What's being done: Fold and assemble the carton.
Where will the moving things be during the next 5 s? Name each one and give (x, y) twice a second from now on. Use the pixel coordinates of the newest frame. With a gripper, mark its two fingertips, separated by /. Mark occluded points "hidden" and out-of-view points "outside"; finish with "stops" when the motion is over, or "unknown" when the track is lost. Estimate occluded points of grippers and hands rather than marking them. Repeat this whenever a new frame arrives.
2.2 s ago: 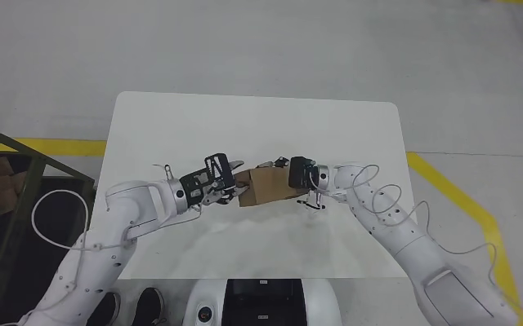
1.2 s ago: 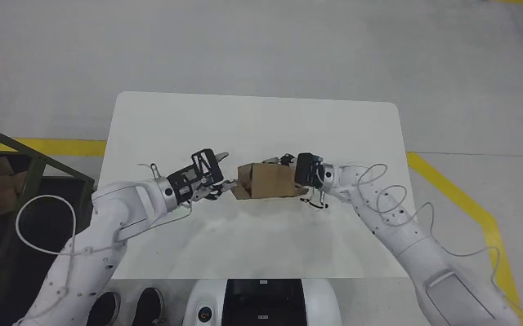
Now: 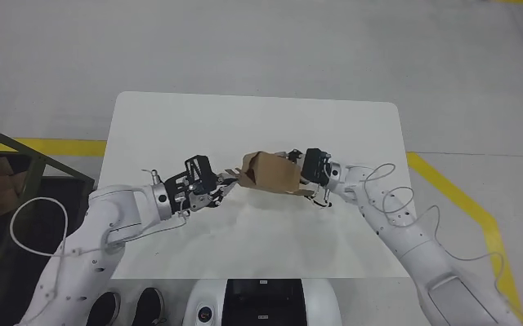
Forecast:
brown cardboard carton: (272, 174) (275, 178) (276, 180) (277, 180) (273, 177) (274, 165) (277, 149) (280, 142) (280, 149) (281, 160) (280, 169)
robot's left gripper: (239, 180)/(239, 181) (253, 180)/(253, 181) (260, 181)/(260, 182) (263, 185)/(263, 185) (248, 173)/(248, 174) (213, 157)/(217, 166) (176, 137)/(201, 180) (170, 134)/(201, 186) stops
robot's right gripper: (266, 159)/(266, 159) (261, 163)/(261, 163) (259, 165)/(259, 165) (258, 165)/(258, 164) (260, 164)/(260, 163) (265, 156)/(265, 155) (275, 127)/(275, 127) (283, 135)/(283, 134) (283, 134)/(283, 134) (284, 140)/(284, 139) (291, 160)/(291, 159)

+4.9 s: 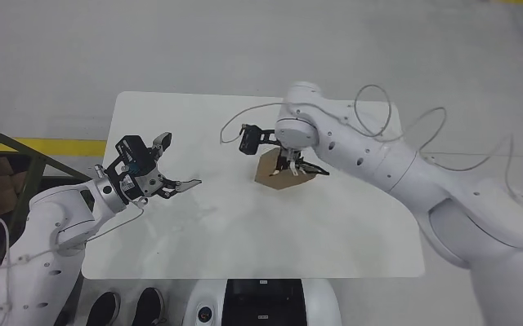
brown cardboard carton: (281, 169) (276, 172) (271, 176) (267, 178) stops
robot's left gripper: (170, 134)/(201, 186) (170, 134)/(201, 186) (170, 134)/(201, 186) (170, 134)/(201, 186) (170, 134)/(201, 186) (201, 148)/(225, 200) (227, 139)/(249, 185) (224, 136)/(246, 182) (236, 137)/(258, 182) stops
robot's right gripper: (287, 158)/(287, 157) (286, 161)/(286, 161) (278, 166)/(278, 165) (267, 171)/(268, 156) (255, 168)/(255, 126) (269, 161)/(272, 115) (290, 174)/(298, 124) (291, 174)/(298, 125) (295, 174)/(306, 127) (288, 172)/(299, 129) (279, 174)/(286, 130)

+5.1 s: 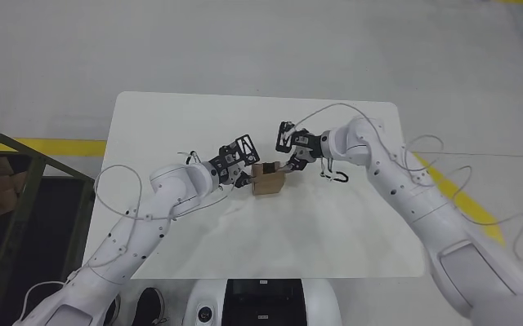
robot's right gripper: (277, 174)/(285, 131) (274, 174)/(281, 132) (273, 174)/(280, 133) (272, 175)/(277, 134) (269, 176)/(273, 135) (268, 177)/(272, 135) (274, 167)/(280, 126) (286, 166)/(293, 124) (303, 180)/(307, 135) (295, 194)/(306, 154) (284, 190)/(295, 162)

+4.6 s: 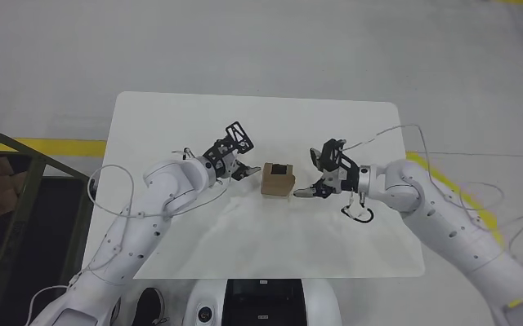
brown cardboard carton: (278, 179) (278, 178) (278, 172) (277, 164) (277, 162) (278, 162) (281, 168) (284, 174) stops
robot's left gripper: (233, 131)/(260, 173) (233, 133)/(259, 175) (244, 140)/(265, 184) (232, 127)/(260, 168) (220, 116)/(251, 151) (230, 112)/(259, 145) (240, 119)/(265, 154) (252, 136)/(272, 178) (241, 131)/(265, 174) stops
robot's right gripper: (294, 196)/(306, 156) (282, 185)/(291, 162) (283, 174)/(289, 157) (281, 164)/(289, 146) (281, 164)/(289, 145) (281, 169)/(289, 149) (281, 167)/(289, 147) (283, 171)/(291, 144) (286, 173)/(296, 141) (283, 165)/(298, 135) (279, 167)/(295, 136)

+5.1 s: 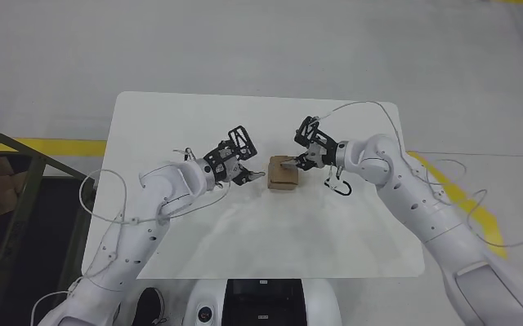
robot's left gripper: (240, 132)/(264, 178) (247, 135)/(268, 180) (255, 133)/(277, 178) (258, 134)/(280, 178) (258, 134)/(279, 178) (257, 134)/(279, 179) (247, 135)/(269, 178) (249, 135)/(271, 177) (255, 134)/(276, 177) (251, 133)/(272, 177) (251, 130)/(273, 173)
robot's right gripper: (281, 167)/(296, 136) (281, 167)/(296, 137) (282, 167)/(297, 137) (281, 171)/(299, 135) (294, 172)/(312, 136) (290, 173)/(309, 139) (288, 173)/(306, 138) (287, 173)/(304, 139) stops

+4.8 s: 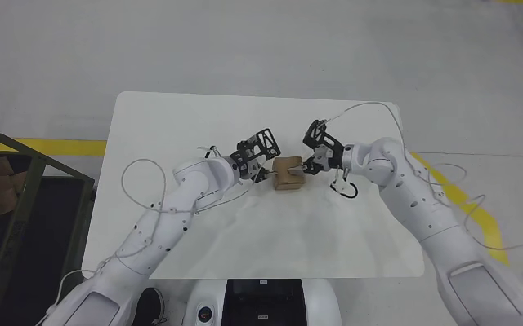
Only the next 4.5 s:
brown cardboard carton: (288, 173) (287, 172) (286, 171) (284, 170) (281, 170) (280, 170) stops

